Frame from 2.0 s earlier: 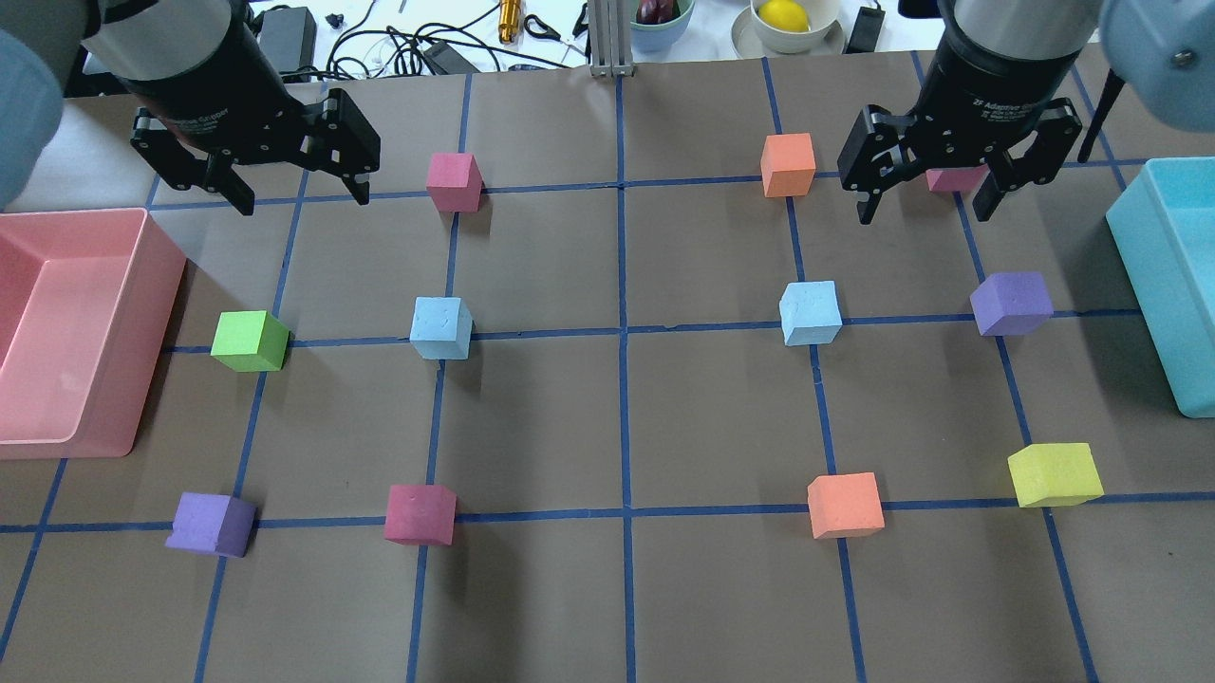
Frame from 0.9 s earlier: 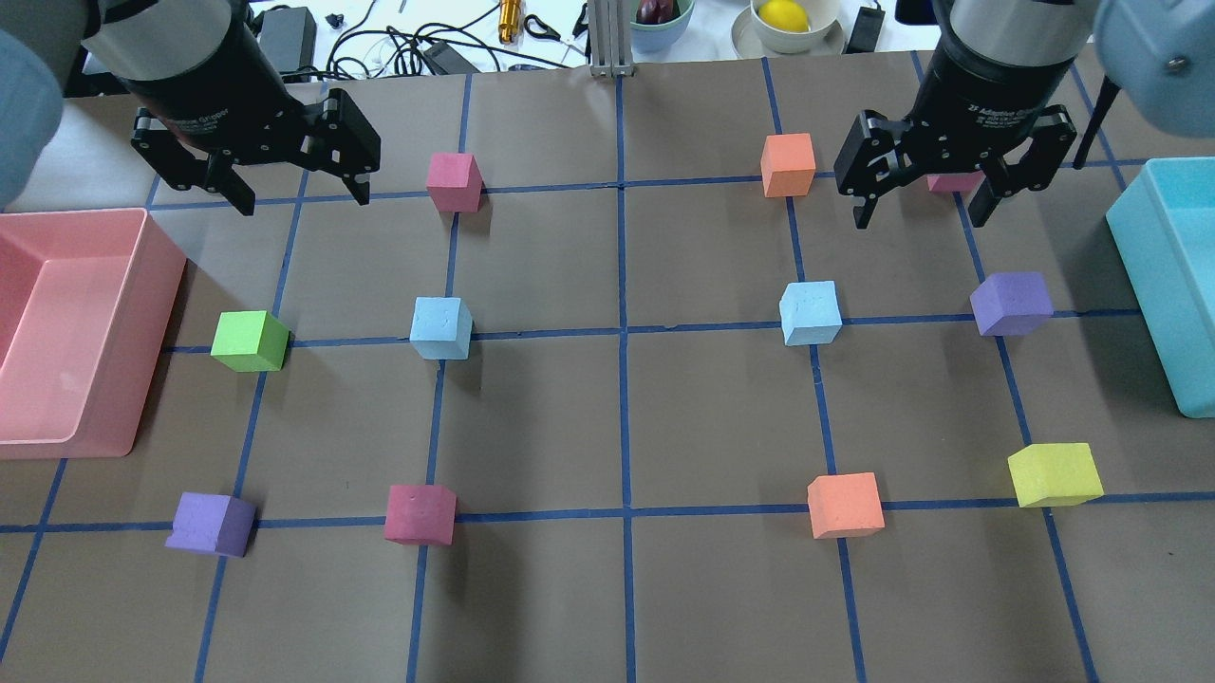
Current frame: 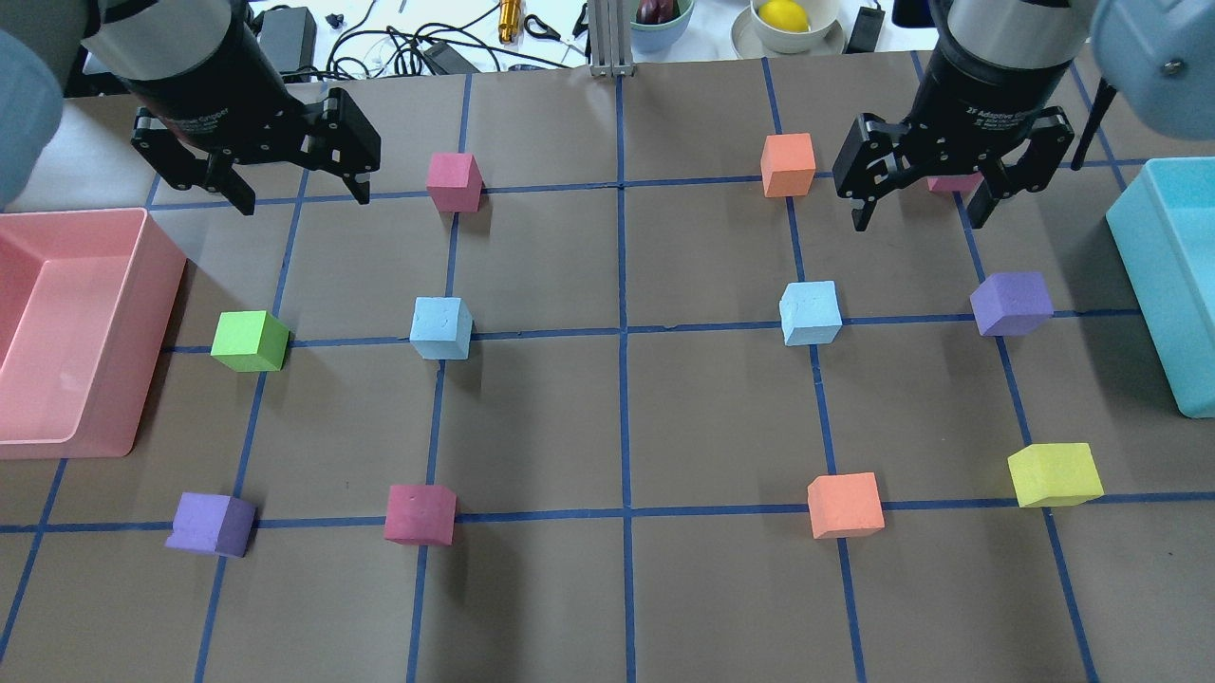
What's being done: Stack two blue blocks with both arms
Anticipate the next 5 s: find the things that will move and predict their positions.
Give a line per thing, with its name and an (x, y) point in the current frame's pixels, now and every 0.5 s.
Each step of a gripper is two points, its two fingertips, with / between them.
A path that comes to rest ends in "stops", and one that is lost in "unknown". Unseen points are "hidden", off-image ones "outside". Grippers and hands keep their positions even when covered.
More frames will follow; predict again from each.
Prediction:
light blue block: (811, 311) (811, 311) (811, 311) (811, 311) (811, 311) (811, 311) (788, 304) (711, 299) (648, 321) (628, 332) (627, 332)
robot's left gripper: (256, 206)/(362, 195) (256, 206)/(362, 195) (256, 206)/(361, 195) (256, 206)/(361, 195) (255, 206)/(361, 195) (255, 206)/(360, 196) (255, 206)/(361, 196) (256, 206)/(361, 196) (255, 206)/(361, 196) (257, 208)/(362, 198) (280, 227)/(379, 218)
robot's right gripper: (862, 223)/(967, 221) (863, 224)/(969, 221) (837, 223)/(929, 221) (802, 252)/(879, 251) (788, 281)/(858, 281) (785, 301)/(850, 301) (788, 302)/(823, 302) (692, 292)/(728, 295) (633, 314)/(668, 319) (615, 328)/(649, 333) (613, 331)/(648, 334)

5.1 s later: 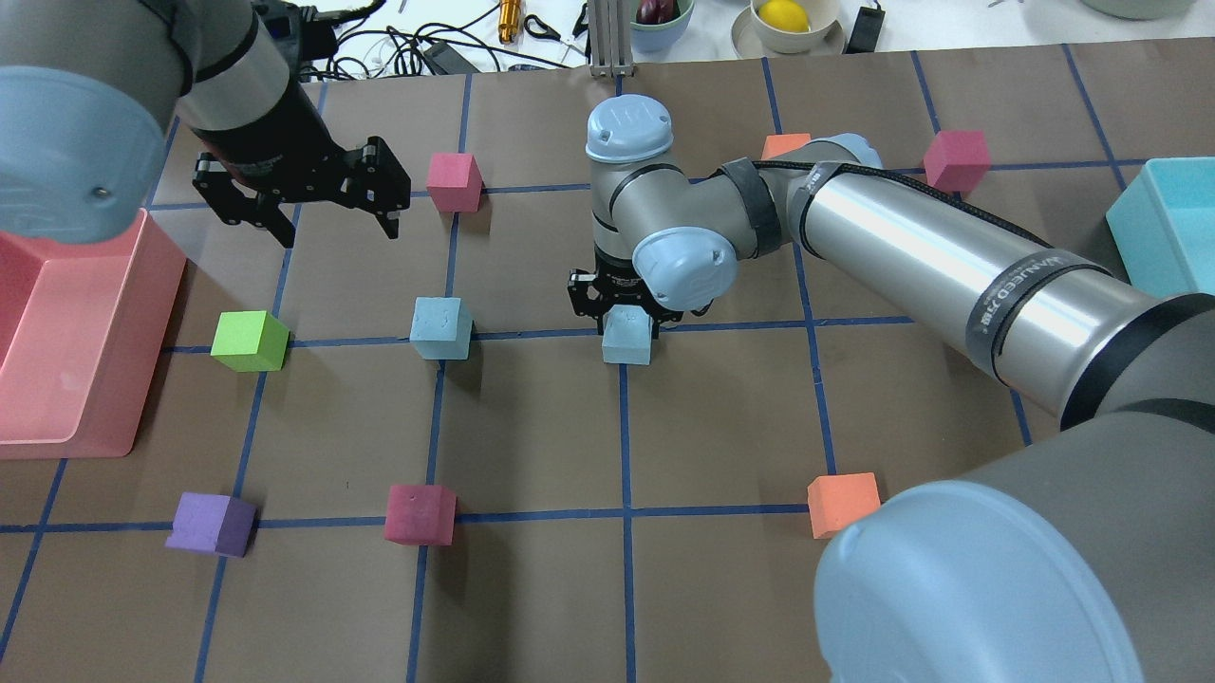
light blue block: (440, 326) (440, 326) (440, 326) (441, 327) (445, 324) (498, 310) (568, 294) (608, 316) (623, 321) stops
robot's left gripper: (296, 238)/(391, 229) (376, 301)/(450, 294) (406, 333)/(472, 332) (415, 331)/(477, 332) (430, 330)/(469, 330) (470, 305)/(508, 306) (553, 298)/(593, 298) (592, 318)/(633, 320) (606, 320)/(645, 321) (606, 324)/(645, 326) (594, 321)/(656, 323)
robot's right gripper: (610, 330)/(652, 333) (606, 302)/(674, 307) (712, 222)/(791, 228) (840, 193)/(937, 196) (858, 212)/(961, 215) (866, 241)/(970, 242) stops

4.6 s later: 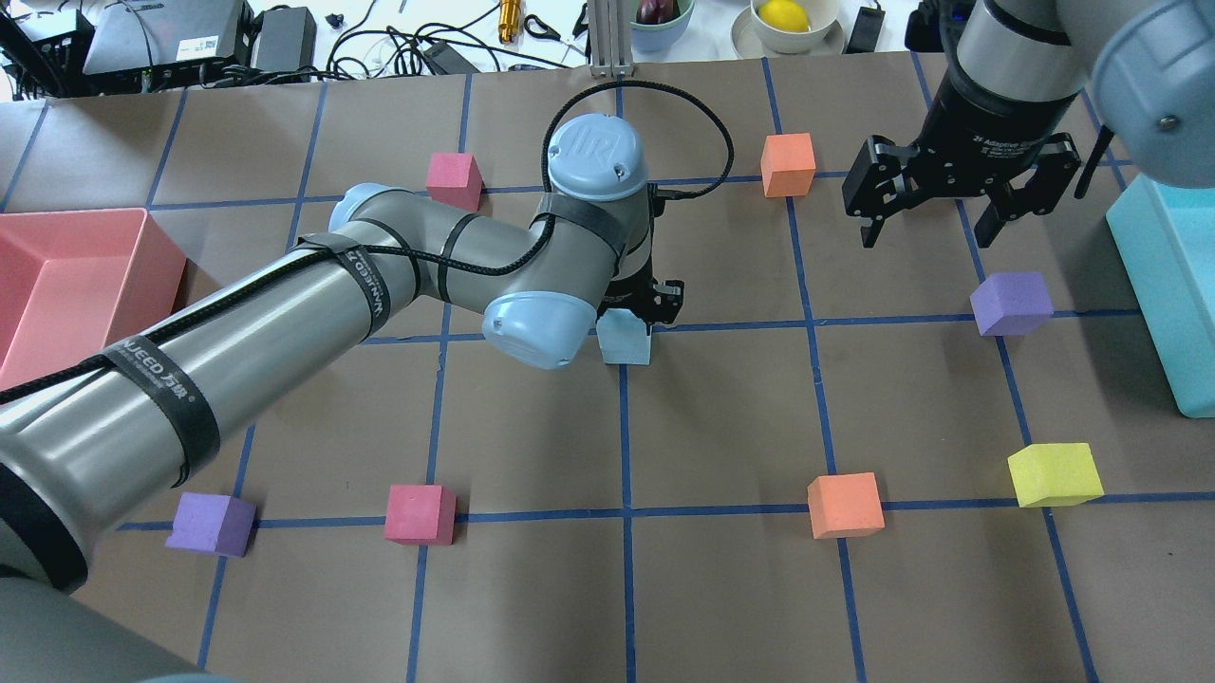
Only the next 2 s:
robot's left gripper: (605, 324)/(645, 326) (592, 317)/(658, 319) (558, 280)/(636, 278) (442, 251)/(535, 246) (333, 228)/(429, 228)

